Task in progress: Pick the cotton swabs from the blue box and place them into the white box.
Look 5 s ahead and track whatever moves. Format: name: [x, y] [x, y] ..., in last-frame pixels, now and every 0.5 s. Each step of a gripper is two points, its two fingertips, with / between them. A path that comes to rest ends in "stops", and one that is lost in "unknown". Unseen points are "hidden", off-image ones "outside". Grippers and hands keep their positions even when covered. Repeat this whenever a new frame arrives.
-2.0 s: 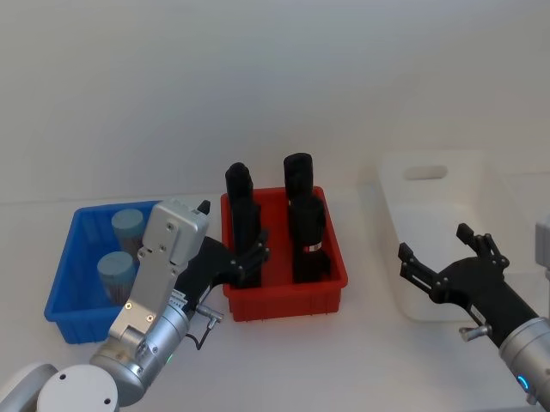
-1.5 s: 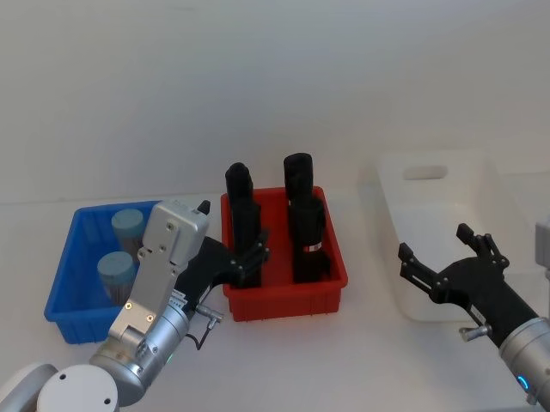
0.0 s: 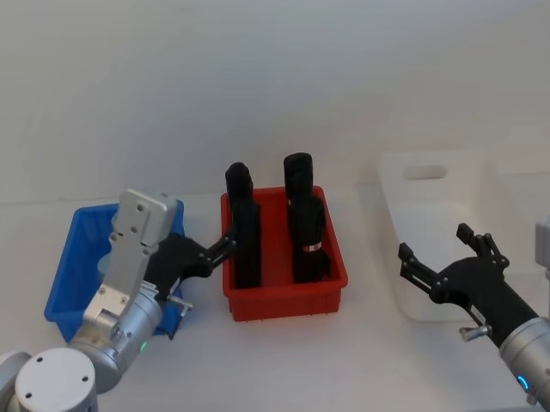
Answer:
cotton swab jar with blue lid: [119, 278] hidden hidden hidden hidden [119, 278] [119, 278] [119, 275] [126, 245] [140, 212] [157, 201]
left gripper: [172, 209]/[234, 230] [137, 219]/[196, 235] [114, 231]/[172, 243] [104, 239]/[160, 249] [94, 248]/[149, 255] [90, 254]/[141, 258] [94, 254]/[137, 258] [98, 251]/[135, 253] [105, 215]/[144, 220] [119, 178]/[159, 188] [139, 166]/[178, 179]

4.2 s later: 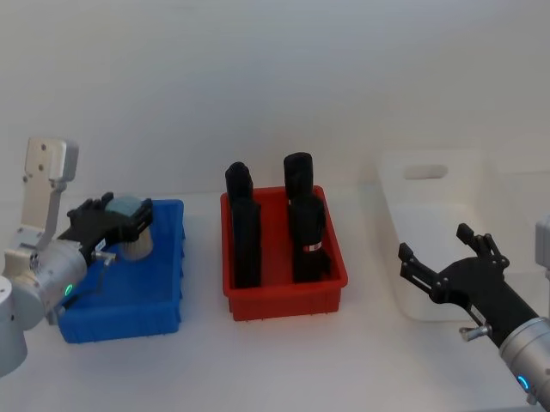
cotton swab jar with blue lid: [131, 228] [146, 201] [165, 202] [184, 203] [205, 205] [236, 214] [253, 220] [258, 222] stops
left gripper: [109, 197]/[149, 203] [126, 166]/[167, 178] [147, 166]/[186, 180] [168, 166]/[205, 183] [191, 167]/[225, 187] [224, 174]/[256, 199] [242, 179]/[273, 207] [248, 181]/[278, 209] stops
right gripper: [404, 248]/[462, 228] [404, 248]/[462, 228] [404, 248]/[462, 228] [404, 248]/[462, 228] [404, 248]/[462, 228] [404, 248]/[462, 228] [404, 248]/[462, 228] [387, 256]/[444, 231] [347, 273]/[400, 239] [308, 282]/[356, 241] [289, 273]/[334, 231]

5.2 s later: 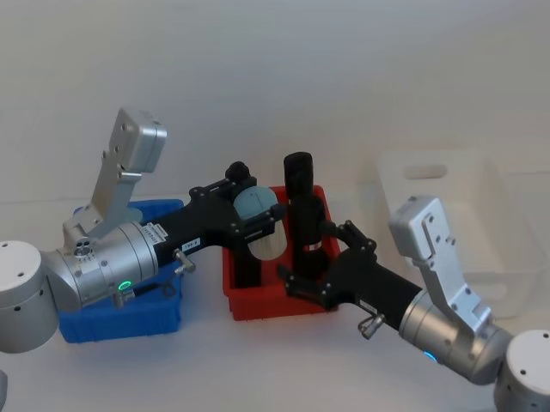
cotton swab jar with blue lid: [260, 223] [260, 223] [260, 223] [260, 223] [259, 223] [265, 222] [295, 215] [355, 201] [413, 199] [449, 212] [430, 277]
left gripper: [251, 181]/[280, 210] [251, 181]/[280, 210] [251, 181]/[280, 210] [251, 181]/[280, 210] [244, 177]/[281, 213] [234, 171]/[285, 217] stops
right gripper: [282, 270]/[325, 227] [265, 257]/[308, 215] [252, 253]/[292, 210] [241, 248]/[277, 211] [240, 246]/[278, 213] [248, 246]/[285, 214] [279, 239]/[316, 210] [336, 221]/[378, 203] [392, 213]/[435, 203] [427, 222]/[468, 211] [424, 229]/[475, 211]

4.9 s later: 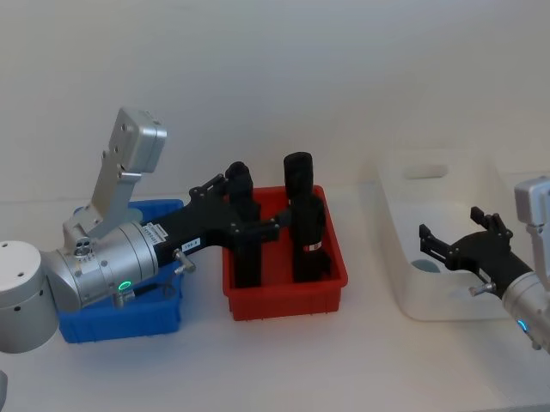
left gripper: [234, 171]/[285, 217] [234, 171]/[285, 217] [233, 173]/[285, 219] [230, 181]/[282, 222] [225, 192]/[278, 227] [215, 201]/[272, 232] [206, 204]/[265, 233] stops
right gripper: [424, 229]/[475, 212] [423, 226]/[475, 209] [421, 227]/[473, 210] [415, 233]/[470, 215] [408, 242]/[465, 223] [404, 248]/[462, 228] [404, 248]/[462, 228] [404, 248]/[462, 228] [381, 247]/[435, 225] [359, 246]/[409, 222] [337, 243]/[382, 218]

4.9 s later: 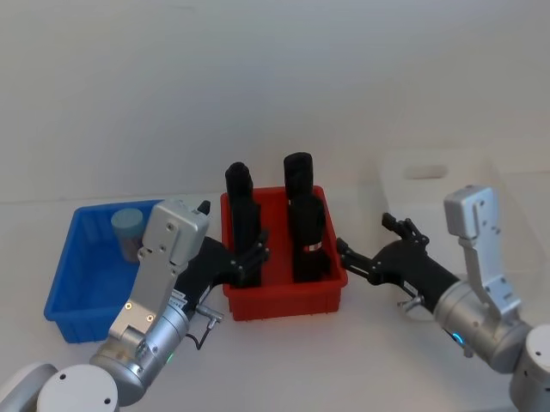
black roll with red label: [309, 239] [309, 239] [309, 239] [309, 239] [309, 235] [308, 218] [307, 202] [332, 179] [383, 164] [431, 179] [439, 240]
right gripper: [340, 243]/[387, 219] [322, 241]/[365, 215] [309, 237]/[352, 211] [300, 234]/[338, 209] [295, 228]/[325, 207] [299, 212]/[327, 193] [302, 197]/[328, 179] [329, 175]/[357, 158] [381, 160]/[411, 146] [428, 158]/[461, 146] [437, 155]/[480, 145]

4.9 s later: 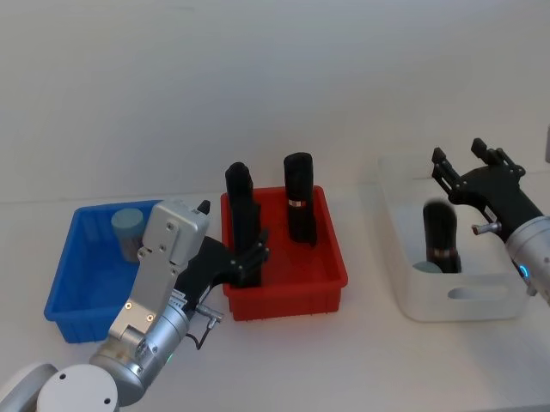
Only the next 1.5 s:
black roll with red label: [442, 241] [429, 235] [421, 238] [412, 240]
right gripper: [437, 154]/[477, 144] [433, 161]/[490, 148] [427, 180]/[484, 166] [421, 200]/[479, 184]

